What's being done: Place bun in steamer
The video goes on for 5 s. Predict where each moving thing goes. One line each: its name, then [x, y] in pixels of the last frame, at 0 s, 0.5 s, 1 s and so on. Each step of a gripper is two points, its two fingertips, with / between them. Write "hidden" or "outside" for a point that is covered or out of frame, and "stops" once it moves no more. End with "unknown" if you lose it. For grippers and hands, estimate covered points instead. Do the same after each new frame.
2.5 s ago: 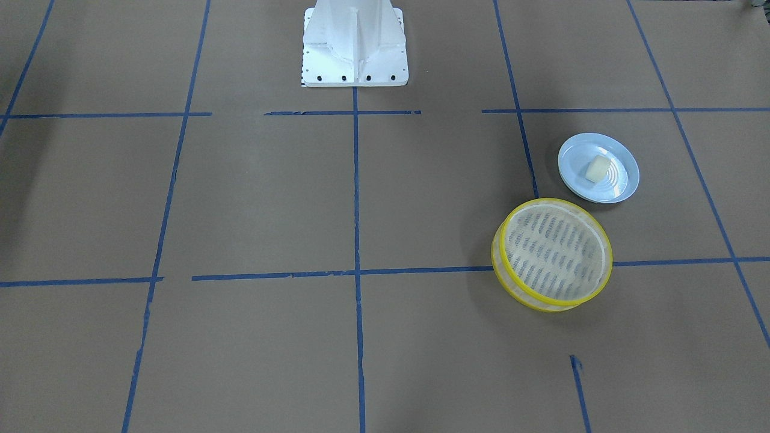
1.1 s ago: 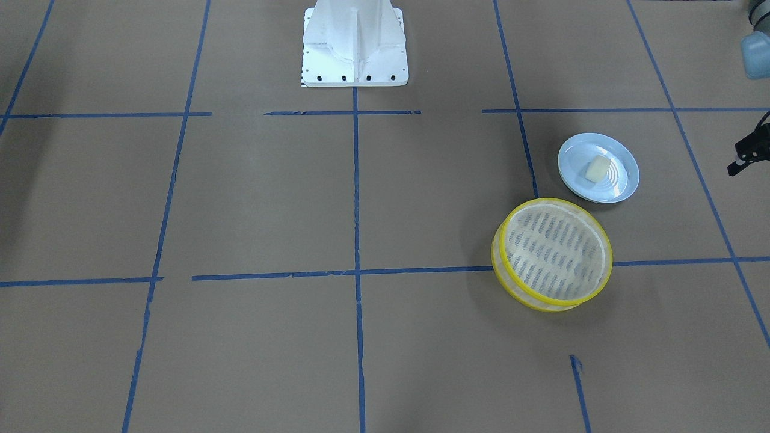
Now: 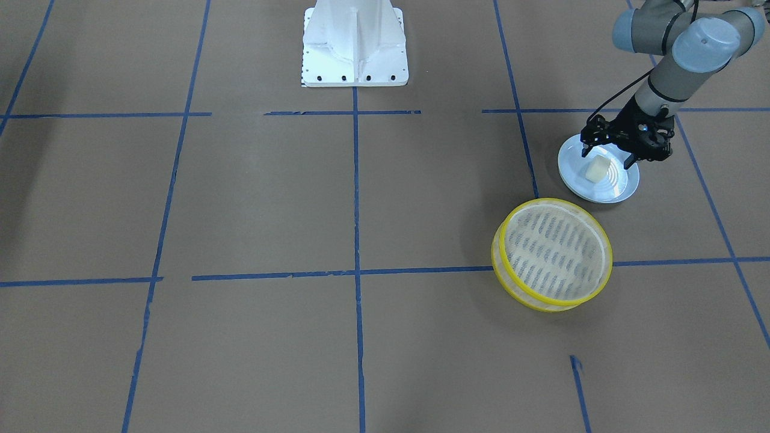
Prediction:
white bun: [597, 170] [597, 170] [597, 170] [596, 168] [593, 166] [591, 164] [588, 174] [585, 203] [582, 231] [572, 241] [558, 240]
robot's left gripper: [623, 167]/[585, 156] [622, 173]/[584, 162] [618, 179]/[582, 169] [610, 177]/[579, 167] [604, 175]/[582, 168] [596, 172]/[582, 167] [597, 168]/[585, 164] [597, 191]/[583, 190] [586, 225]/[572, 226] [573, 245]/[557, 247] [559, 241]/[543, 243]

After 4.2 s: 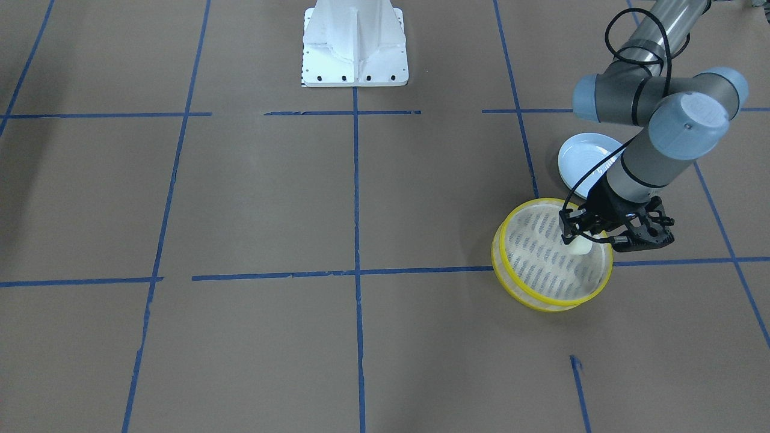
white bun: [581, 242] [567, 241] [553, 240] [548, 238] stops
robot's left gripper: [582, 239]/[567, 240] [566, 243]/[550, 245] [557, 241]/[540, 242] [555, 239]/[536, 241] [583, 244]/[544, 248] [682, 247]/[635, 246] outside/[766, 193] outside outside outside outside

